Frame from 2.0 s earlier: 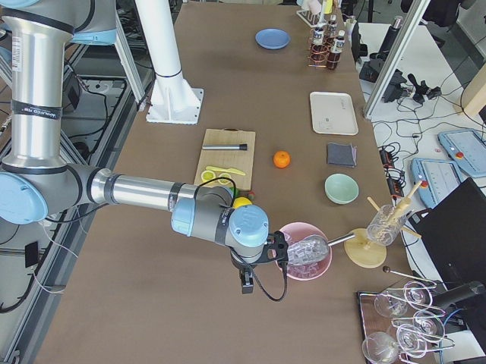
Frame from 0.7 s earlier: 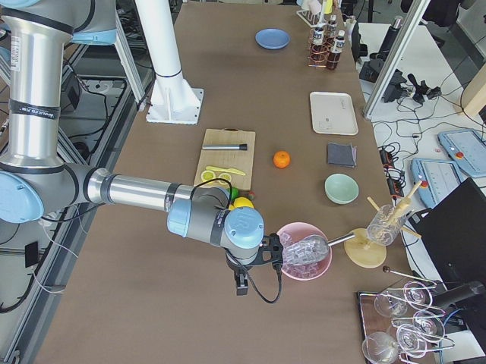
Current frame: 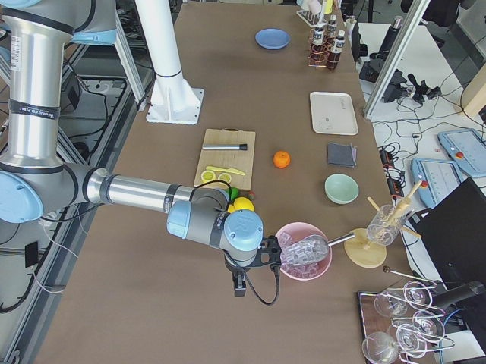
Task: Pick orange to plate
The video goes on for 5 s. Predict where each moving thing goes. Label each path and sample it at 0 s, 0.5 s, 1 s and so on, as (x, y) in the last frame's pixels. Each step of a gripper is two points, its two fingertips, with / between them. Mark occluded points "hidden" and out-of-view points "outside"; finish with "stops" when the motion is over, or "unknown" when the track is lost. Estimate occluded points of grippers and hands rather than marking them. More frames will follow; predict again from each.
blue plate: (273, 39) (273, 39) (273, 39) (273, 39) (273, 39) (273, 39) (273, 38) (273, 38) (275, 47) (278, 60) (271, 75)
left gripper: (239, 296)/(240, 290) (238, 296)/(238, 290) (236, 297)/(237, 291) (236, 295)/(236, 289) (239, 289)/(239, 283) (242, 282)/(243, 276) (246, 276)/(247, 270) (252, 270)/(252, 265) (261, 248)/(261, 242) (272, 219)/(271, 212) (277, 199)/(276, 191)
right gripper: outside outside outside (267, 11)/(267, 9) (270, 19)/(270, 17) (273, 27)/(273, 25) (275, 30)/(275, 28) (276, 30)/(276, 29) (277, 38)/(277, 37) (278, 50)/(278, 48) (270, 64)/(270, 62)

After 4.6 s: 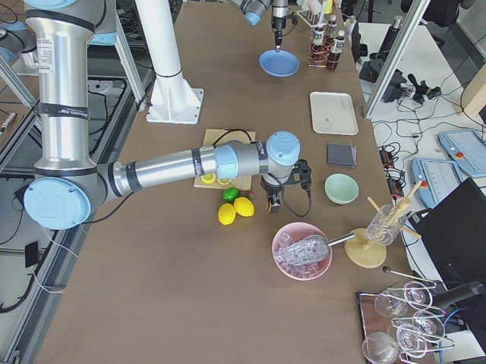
blue plate: (279, 63) (269, 78) (259, 92) (252, 103) stops
orange fruit: hidden hidden hidden (282, 159) (282, 159) (281, 152) (280, 142) (270, 125) (257, 105) (250, 103) (246, 104)
left gripper: (274, 213)/(273, 206) (278, 195)/(276, 187) (281, 178)/(280, 168) (284, 165)/(282, 154) (285, 163)/(282, 155) (284, 156)/(281, 149) (283, 146)/(280, 139) (271, 128)/(270, 121) (256, 108)/(257, 101) (249, 107)/(251, 100) (246, 108)/(248, 101)
right gripper: (278, 52)/(278, 50) (268, 67)/(268, 64) (259, 81)/(259, 79) (252, 91)/(252, 89) (251, 92)/(251, 89) (251, 90)/(251, 86) (253, 86)/(253, 82) (257, 78)/(257, 74) (263, 69)/(263, 65) (264, 67)/(264, 64) (264, 64)/(264, 61)

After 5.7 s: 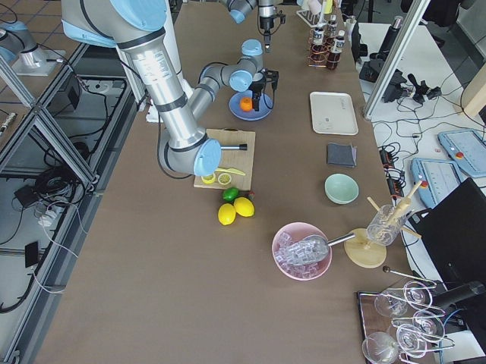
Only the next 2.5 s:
left gripper: (256, 111)/(257, 104) (278, 147)/(278, 142) (277, 197)/(276, 191) (274, 248)/(273, 242) (271, 275)/(271, 269) (269, 279)/(269, 272)
right gripper: (267, 52)/(267, 49) (268, 22)/(268, 20) outside outside outside outside

